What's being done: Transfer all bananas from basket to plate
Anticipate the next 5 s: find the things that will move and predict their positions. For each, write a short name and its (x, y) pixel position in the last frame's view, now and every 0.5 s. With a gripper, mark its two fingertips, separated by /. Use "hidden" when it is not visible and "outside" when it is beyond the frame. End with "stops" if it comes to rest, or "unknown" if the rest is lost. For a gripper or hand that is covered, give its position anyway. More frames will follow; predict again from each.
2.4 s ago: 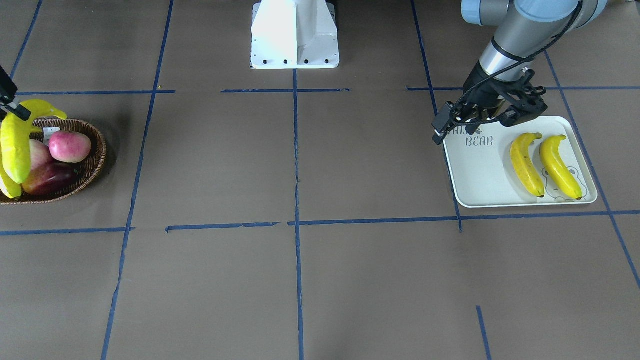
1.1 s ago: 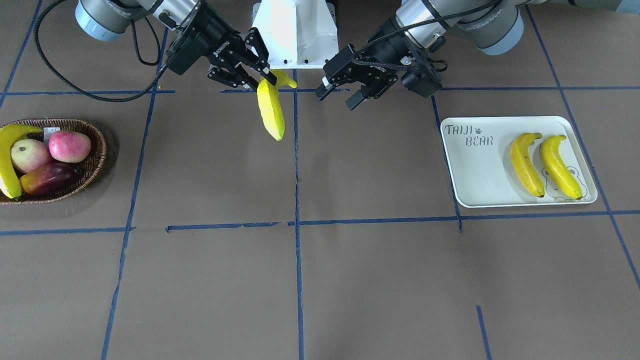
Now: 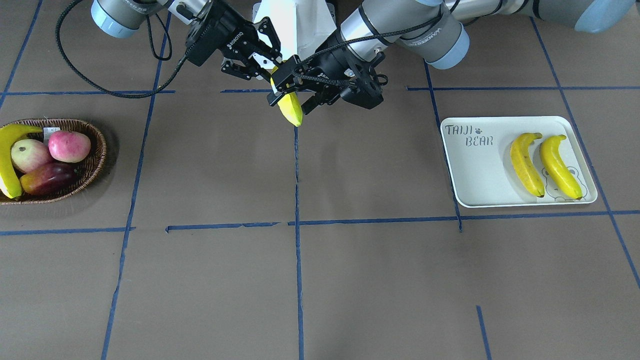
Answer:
greenish-yellow banana: (287, 96) (285, 94) (288, 94) (337, 122) (417, 142) (496, 147) (504, 154) (506, 160) stops
robot's left gripper: (301, 111)/(270, 102) (288, 110)/(273, 106) (287, 110)/(276, 107) (329, 141)/(317, 142) (432, 169)/(421, 172) (505, 166)/(494, 172) (522, 163)/(512, 169) (528, 160)/(503, 174) (511, 162)/(481, 177) (450, 148)/(419, 159) (411, 137)/(380, 146)
robot's right gripper: (287, 71)/(276, 81) (287, 70)/(276, 80) (291, 61)/(271, 81) (288, 49)/(260, 77) (278, 49)/(249, 77) (275, 52)/(247, 79) (275, 53)/(247, 80) (274, 55)/(246, 81) (246, 71)/(217, 93) (156, 94)/(126, 108) (68, 93)/(38, 104)

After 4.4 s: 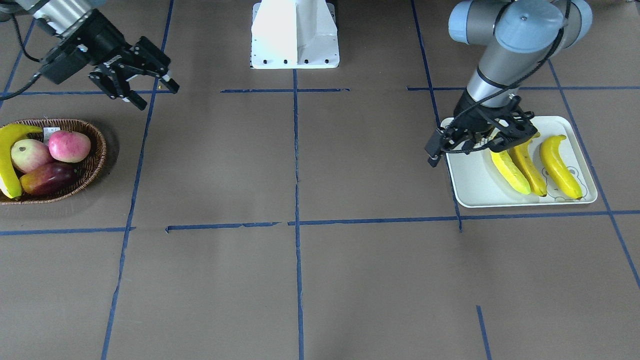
yellow banana: (7, 158) (7, 158) (7, 158) (7, 158) (7, 158) (8, 158) (8, 157) (9, 157) (9, 154) (9, 151) (78, 141)
robot's left gripper: (465, 153)/(434, 165) (417, 138)/(386, 147) (398, 135)/(367, 143) (395, 134)/(364, 142) (395, 134)/(364, 142) (395, 134)/(364, 142) (395, 134)/(364, 142) (395, 134)/(364, 142) (397, 134)/(366, 143) (396, 134)/(365, 143) (388, 128)/(356, 134)
robot's right gripper: (177, 91)/(148, 107) (84, 93)/(53, 105) (24, 97)/outside (6, 108)/outside (3, 124)/outside (17, 131)/outside (18, 134)/outside (20, 138)/outside (18, 140)/(6, 141) (6, 129)/outside (101, 131)/(89, 139)

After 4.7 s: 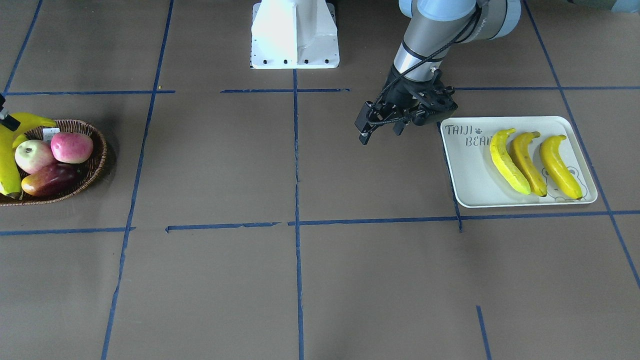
yellow banana: (9, 150) (116, 137) (222, 123) (286, 112) (296, 102) (297, 100) (295, 99) (321, 107) (378, 122) (435, 138) (474, 152)
robot's left gripper: (395, 133)/(364, 142) (382, 120)/(350, 124) (357, 102)/(325, 98) (336, 104)/(303, 98) (319, 119)/(286, 115) (309, 113)/(276, 108) (296, 110)/(283, 109) (301, 111)/(290, 110) (355, 138)/(344, 140) (447, 155)/(436, 159) (483, 163)/(473, 167)
robot's right gripper: (18, 128)/(5, 134) (159, 130)/(147, 138) (255, 111)/(243, 119) (288, 83)/(276, 92) (292, 77)/(281, 86) (293, 75)/(282, 85) (294, 70)/(279, 84) (296, 50)/(268, 77) (284, 46)/(255, 73) (265, 60)/(233, 83) (253, 71)/(220, 91)

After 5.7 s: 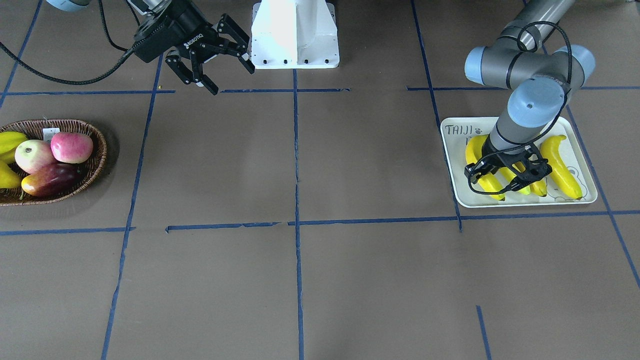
robot's left gripper: (488, 173)/(475, 179) (510, 165)/(477, 177) (583, 140)/(540, 149) outside/(607, 126) outside outside outside outside stops
robot's right gripper: (252, 72)/(218, 91) (220, 88)/(184, 103) (118, 114)/(77, 127) outside outside outside outside outside outside outside outside

